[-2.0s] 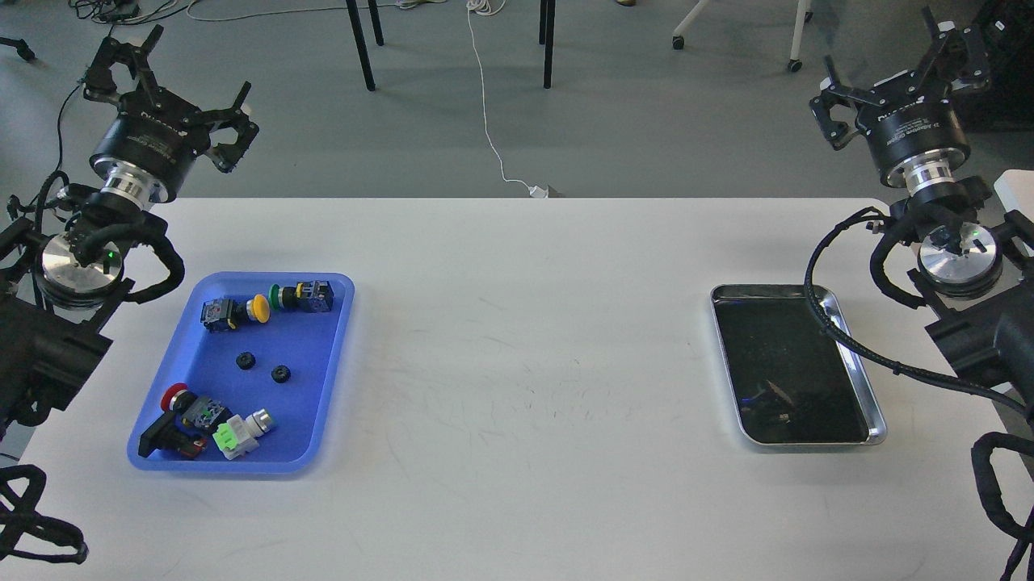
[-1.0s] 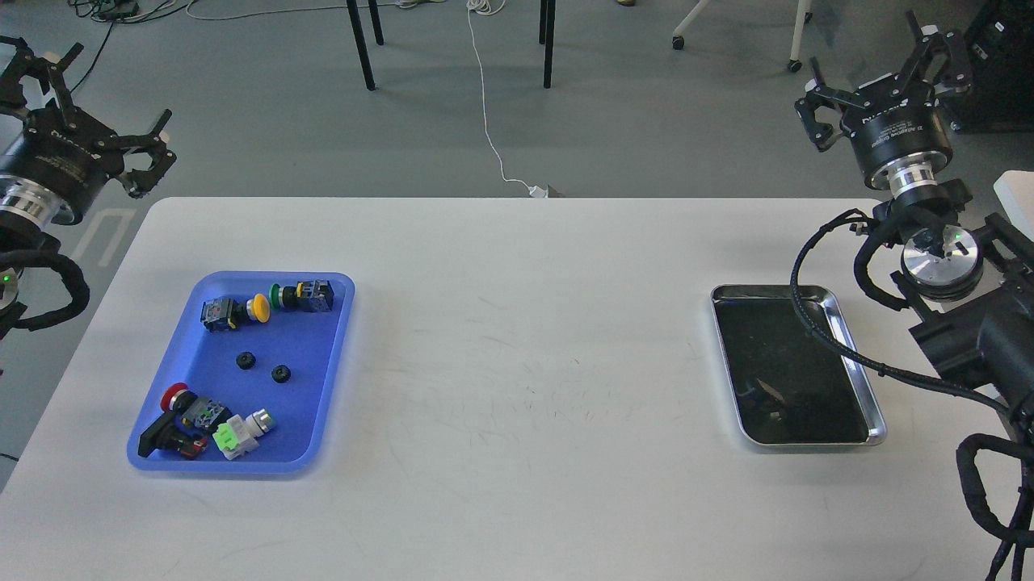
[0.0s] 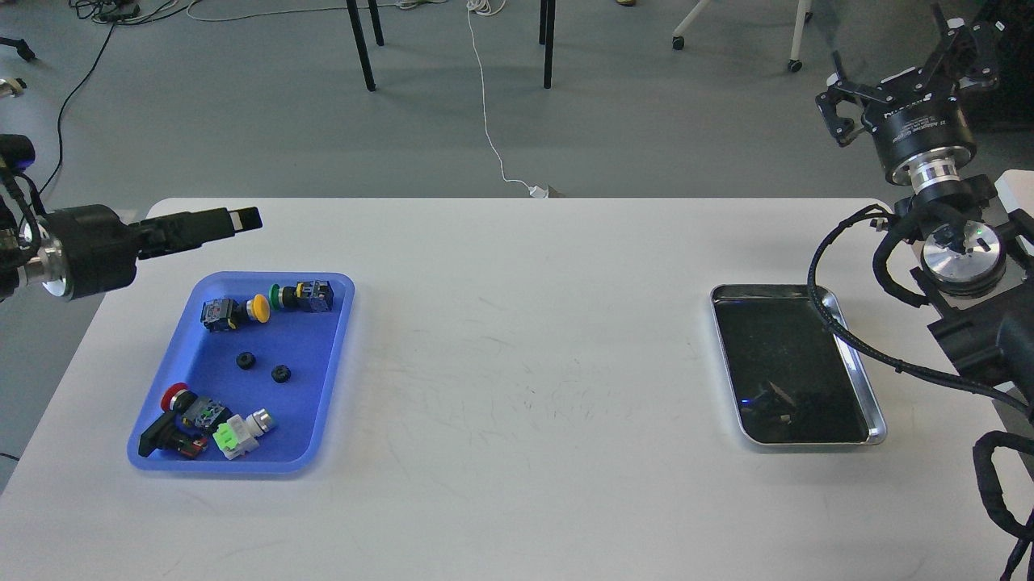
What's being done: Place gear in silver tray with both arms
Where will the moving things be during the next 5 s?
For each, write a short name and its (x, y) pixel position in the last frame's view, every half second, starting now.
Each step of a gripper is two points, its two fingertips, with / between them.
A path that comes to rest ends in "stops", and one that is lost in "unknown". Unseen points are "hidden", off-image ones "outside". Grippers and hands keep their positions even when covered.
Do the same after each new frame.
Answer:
small black gear: (246, 360) hidden (246, 360) (246, 360) (247, 361) (259, 335) (425, 282) (582, 325) (584, 369) stops
robot's left gripper: (254, 217)/(212, 229) (264, 339)/(224, 317) (262, 356)/(235, 343) (263, 365)/(236, 352) (254, 364)/(238, 356) (263, 344)/(256, 342) (387, 228)/(381, 224) (592, 314)/(587, 307) (585, 371)/(580, 364) (608, 378)/(576, 339) (661, 180)/(617, 198)
robot's right gripper: (931, 7)/(839, 51) (935, 8)/(843, 52) (934, 10)/(843, 54) (933, 12)/(842, 55) (934, 11)/(843, 54) (937, 12)/(846, 55) outside/(974, 52) outside/(973, 162) outside/(980, 97) (1032, 5)/(956, 85) outside/(919, 35)

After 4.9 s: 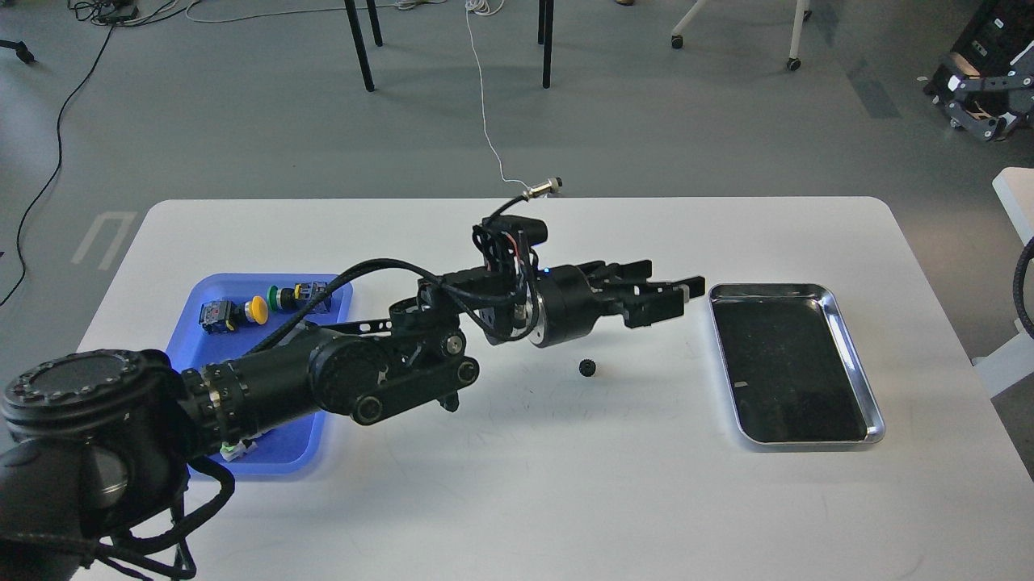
small black gear: (590, 368) (590, 368) (590, 368) (590, 368) (590, 368) (590, 368) (593, 364) (609, 341) (758, 340) (814, 390) (816, 403)
robot's left gripper: (685, 233)/(636, 234) outside/(382, 70) outside/(257, 50) outside/(241, 62) outside/(240, 62) outside/(223, 59) outside/(222, 60) outside/(222, 59) outside/(222, 57) outside/(225, 58) outside/(229, 62)
robot's right gripper: outside/(934, 42) outside/(722, 40) (542, 217)/(597, 209) (579, 352)/(620, 322) (564, 378)/(593, 356) (573, 378)/(599, 357) (583, 376)/(596, 365) (590, 357)/(600, 349) (734, 329)/(746, 322) (816, 397)/(831, 389) (784, 388)/(829, 366)

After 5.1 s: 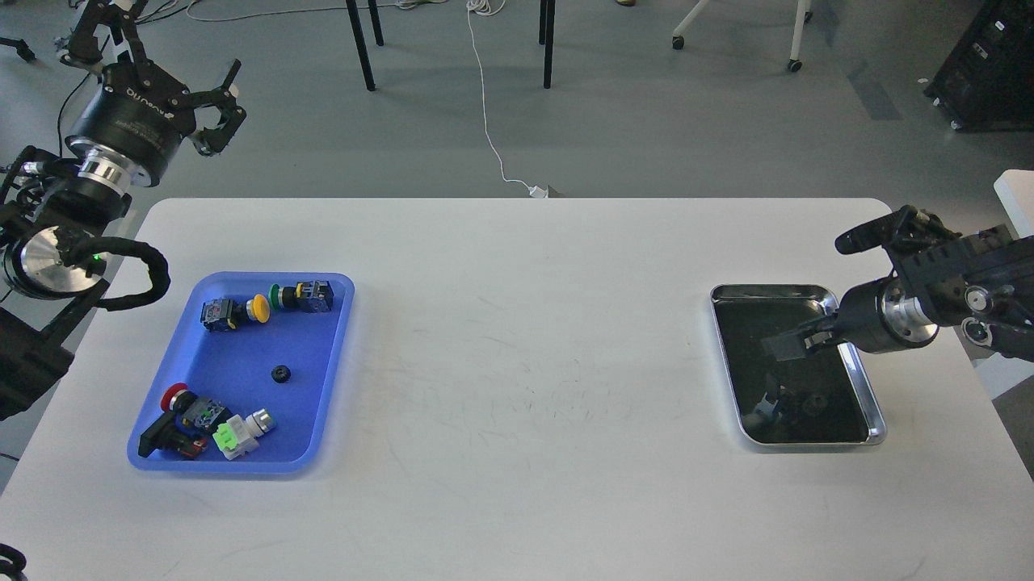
small black gear: (281, 373) (281, 373) (281, 373) (281, 373) (281, 373) (281, 373) (293, 360) (359, 302) (529, 334) (597, 389) (591, 389)
robot's left gripper: outside/(227, 62) outside/(294, 81) (390, 217)/(357, 238) (329, 353)/(293, 326) (306, 370)/(277, 352) (301, 378)/(276, 363) (292, 375)/(283, 370) (362, 284)/(353, 277) (540, 330)/(532, 322) (608, 387)/(600, 377) (642, 381)/(612, 346)
robot's right gripper: (763, 340)/(813, 319) (691, 72)/(718, 116) (830, 13)/(781, 87) (865, 84)/(798, 143) (891, 59)/(814, 117) (888, 59)/(811, 118) (892, 57)/(815, 115) (901, 52)/(822, 112) (937, 154)/(870, 219) (947, 174)/(886, 240) (949, 105)/(885, 178)

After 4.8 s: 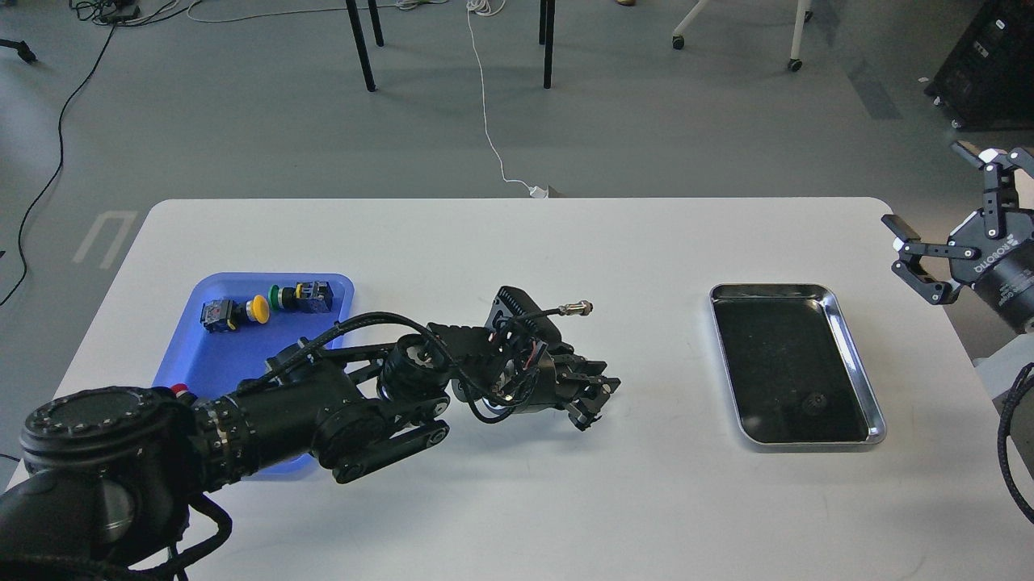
small black gear: (591, 389) (591, 389) (591, 389) (591, 389) hidden hidden (591, 389) (590, 365) (698, 318) (794, 315) (801, 334)
robot's left gripper: (622, 395)/(594, 364) (588, 276)/(552, 269) (366, 65)/(377, 127) outside/(254, 62) outside/(217, 52) outside/(214, 51) outside/(213, 52) outside/(211, 51) outside/(190, 43) outside/(227, 55) outside/(235, 63)
robot's right gripper: (956, 144)/(890, 213) (877, 60)/(837, 138) (682, 99)/(702, 154) (514, 297)/(563, 271) (560, 374)/(590, 341) (585, 392)/(610, 365) (584, 401)/(606, 379) (586, 394)/(595, 385) (677, 286)/(687, 279) (801, 323)/(815, 315) (778, 338)/(816, 315)

